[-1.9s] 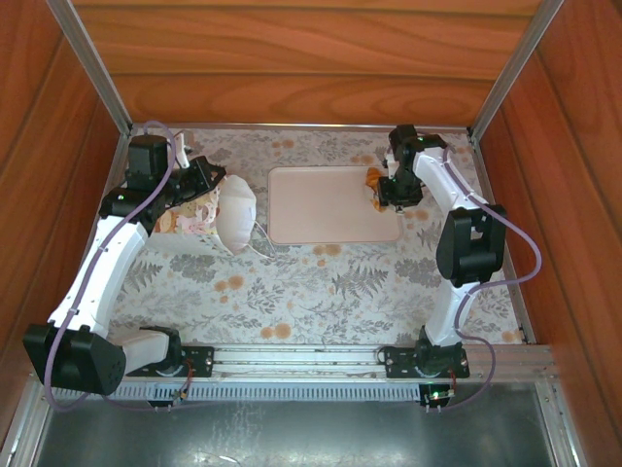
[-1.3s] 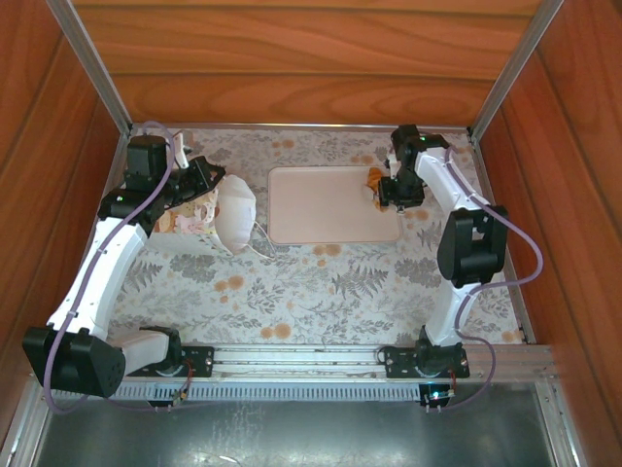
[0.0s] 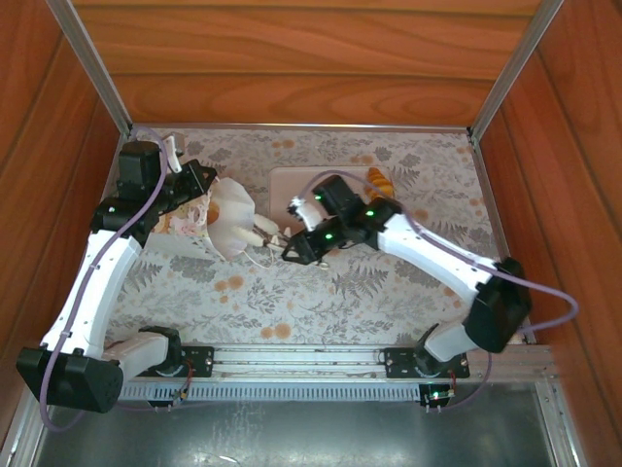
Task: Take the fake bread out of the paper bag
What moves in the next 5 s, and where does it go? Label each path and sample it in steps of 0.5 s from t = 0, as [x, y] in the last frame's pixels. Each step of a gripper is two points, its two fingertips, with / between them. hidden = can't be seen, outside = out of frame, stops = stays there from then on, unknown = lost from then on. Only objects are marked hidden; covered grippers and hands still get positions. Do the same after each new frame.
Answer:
round brown bun: [206, 212] [205, 214] [206, 216] [212, 224] [219, 231] [221, 228] [220, 228] [220, 228] [220, 227] [234, 225] [258, 222]
robot's right gripper: [284, 258]/[295, 250] [252, 253]/[265, 237] [243, 245]/[253, 232] [254, 251]/[263, 242] [262, 256]/[277, 249] [261, 259]/[274, 244] [257, 250]/[267, 230] [256, 250]/[264, 234] [257, 251]/[268, 234] [262, 254]/[272, 240] [288, 262]/[300, 250]

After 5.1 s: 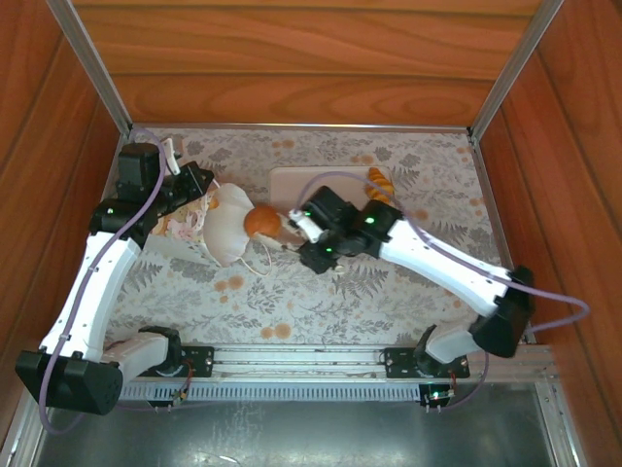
round brown bun: [262, 222] [348, 218] [375, 225] [377, 227] [379, 225] [382, 223] [381, 223] [381, 224] hidden [381, 224] [381, 224]
robot's right gripper: [303, 261]/[316, 249] [373, 260]/[390, 258] [377, 258]/[397, 259] [381, 255]/[399, 256] [381, 253]/[402, 253] [384, 254]/[405, 254] [384, 251]/[404, 252] [370, 241]/[389, 243] [316, 243]/[330, 240] [274, 258]/[286, 246] [254, 247]/[264, 234]

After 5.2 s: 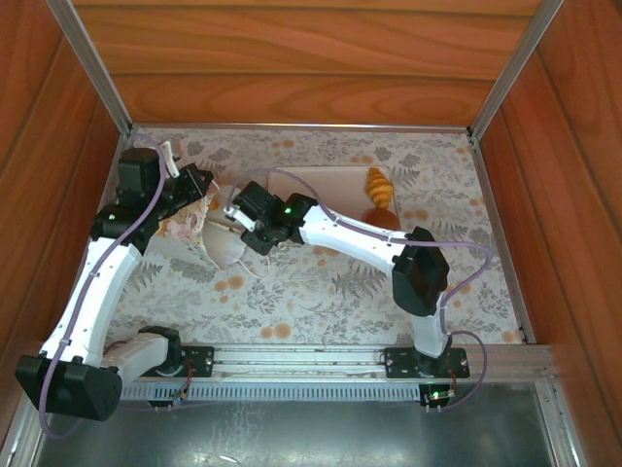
pale striped croissant: [201, 206] [203, 206] [217, 214] [224, 227] [225, 226] [225, 224] [224, 223] [224, 223] [225, 224] [226, 222] [254, 218]
long glazed bread roll: hidden hidden [200, 233] [209, 248] [209, 246] [209, 245] [209, 244] stops
robot's right gripper: [251, 241]/[261, 227] [246, 235]/[252, 224] [264, 253]/[271, 245] [267, 266]/[277, 256] [261, 258]/[272, 245] [256, 250]/[267, 236] [256, 249]/[265, 239] [254, 246]/[264, 236] [256, 250]/[269, 237] [256, 248]/[265, 240] [283, 254]/[293, 245]

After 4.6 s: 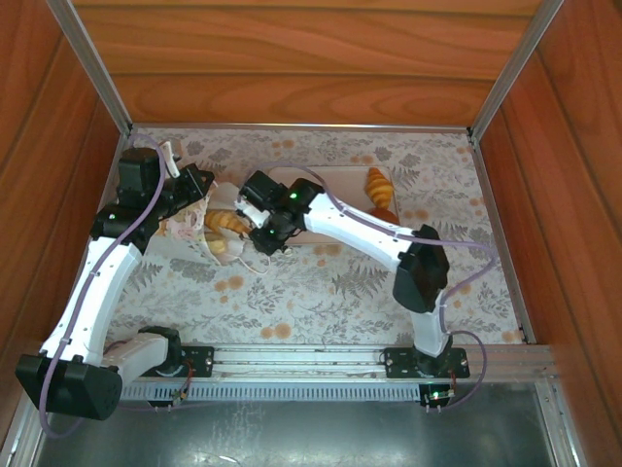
pale striped croissant: [226, 222] [261, 217] [315, 201] [326, 210] [324, 214] [324, 215] [337, 202] [349, 193] stops
robot's right gripper: [259, 248]/[268, 239] [295, 255]/[305, 246] [342, 236]/[356, 232] [332, 242]/[349, 239] [333, 229]/[351, 225] [337, 231]/[351, 227] [349, 218]/[363, 213] [360, 207]/[374, 202] [363, 209]/[378, 203] stops

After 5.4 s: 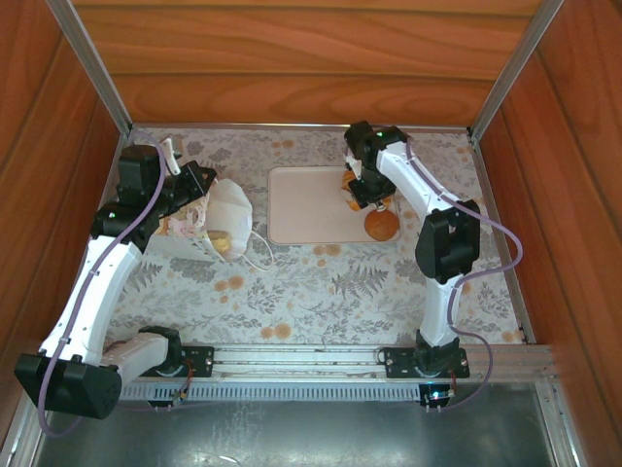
long glazed bread roll: [211, 240] [210, 243] [210, 243] [210, 243] [210, 243] [209, 246] [217, 242] [221, 240] [225, 239] [228, 236] [228, 233]
robot's left gripper: [214, 171]/[215, 171] [210, 173]/[210, 173] [210, 173]/[210, 173] [210, 173]/[210, 173] [210, 173]/[211, 173] [219, 177]/[219, 177] [221, 182]/[221, 182] stops
robot's right gripper: [364, 206]/[380, 198] [353, 207]/[367, 204] [304, 243]/[315, 236] [280, 261]/[289, 250] [270, 268]/[277, 253] [261, 269]/[267, 253] [267, 258]/[274, 249] [268, 248]/[280, 244] [266, 250]/[276, 239] [275, 258]/[280, 242] [279, 253]/[283, 237]

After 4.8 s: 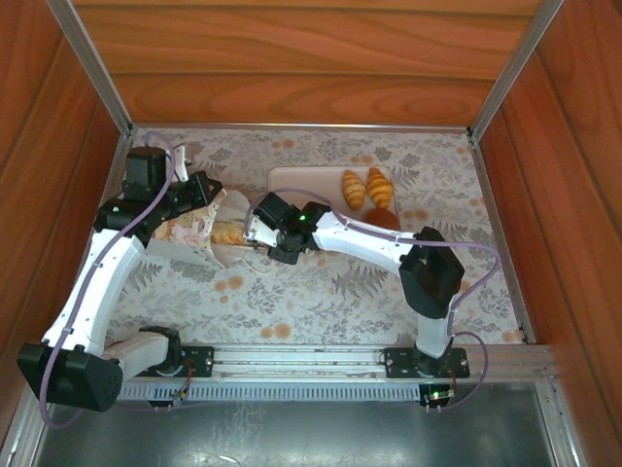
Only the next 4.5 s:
long glazed bread roll: [228, 233] [228, 233] [230, 224] [290, 220] [308, 220] [311, 220] [312, 218] [314, 217] [318, 219] [319, 220]
robot's right gripper: [278, 254]/[282, 238] [278, 250]/[282, 236] [288, 251]/[294, 241] [337, 258]/[346, 255] [341, 247]/[353, 248] [342, 227]/[358, 223] [328, 235]/[343, 225] [346, 237]/[356, 223] [357, 238]/[365, 225] [346, 227]/[357, 215]

